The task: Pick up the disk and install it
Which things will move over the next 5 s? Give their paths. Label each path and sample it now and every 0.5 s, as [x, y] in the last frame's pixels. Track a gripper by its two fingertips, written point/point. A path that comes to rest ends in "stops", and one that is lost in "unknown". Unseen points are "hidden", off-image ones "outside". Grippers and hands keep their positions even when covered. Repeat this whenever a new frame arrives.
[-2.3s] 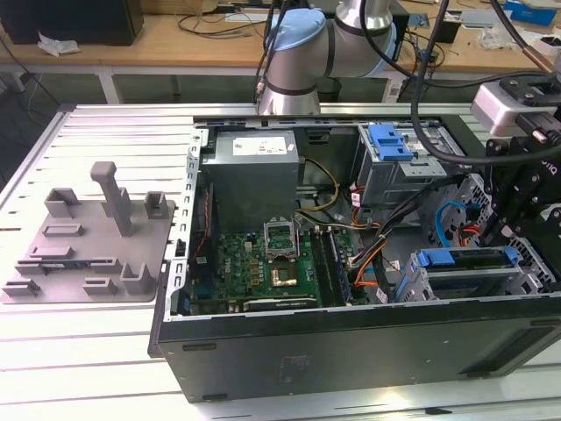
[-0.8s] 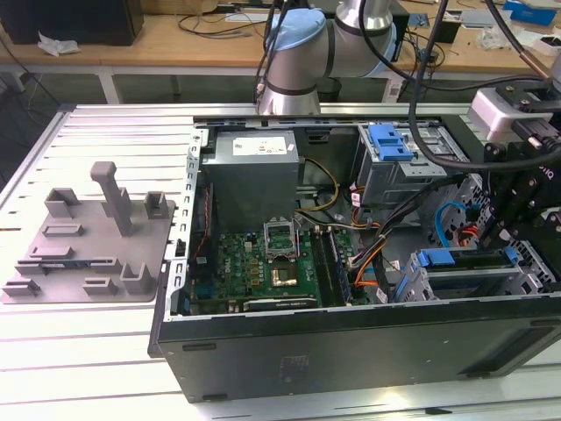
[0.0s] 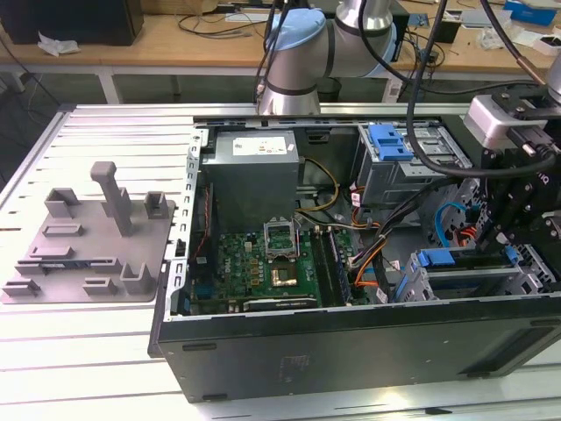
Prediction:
gripper: [487, 243]/[490, 248] [487, 244]/[490, 249] [486, 245]/[489, 250] [485, 246]/[488, 251] [485, 247]/[488, 251] [485, 247]/[488, 252] [484, 246]/[488, 251] [487, 234]/[496, 249] [495, 222]/[505, 237] [496, 218]/[506, 232] [496, 217]/[506, 232]

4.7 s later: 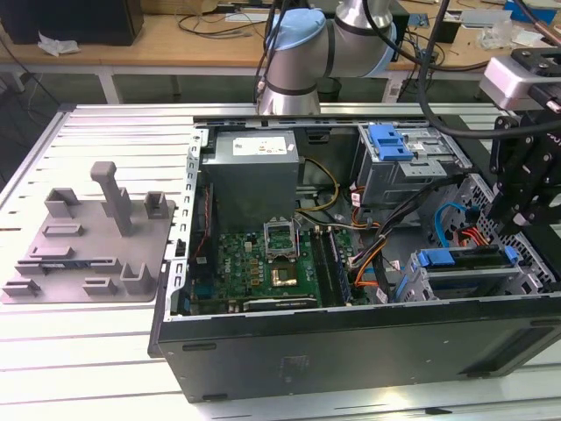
gripper: [496, 217]/[506, 232] [496, 217]/[506, 232] [496, 217]/[506, 232] [493, 213]/[503, 226] [492, 211]/[502, 224] [487, 203]/[497, 216] [479, 203]/[489, 215] [473, 204]/[483, 217] stops

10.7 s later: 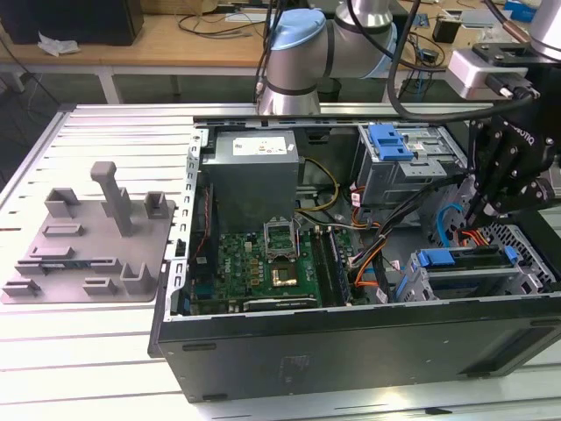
gripper: [475, 219]/[478, 224] [480, 223]/[483, 228] [483, 228]/[486, 232] stops

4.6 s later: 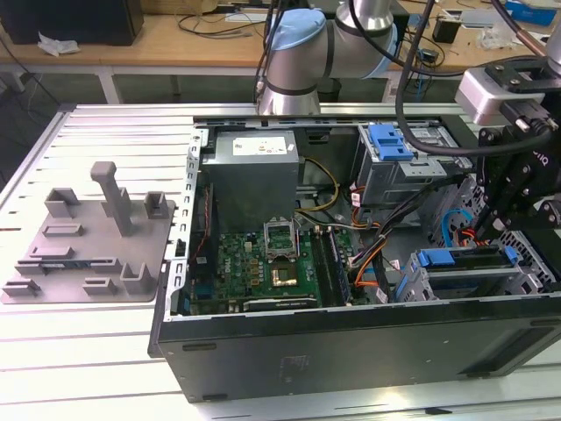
gripper: [483, 230]/[486, 235] [483, 231]/[486, 236] [482, 232]/[485, 237] [481, 233]/[484, 238] [481, 234]/[483, 239] [480, 235]/[483, 240] [479, 236]/[482, 241] stops

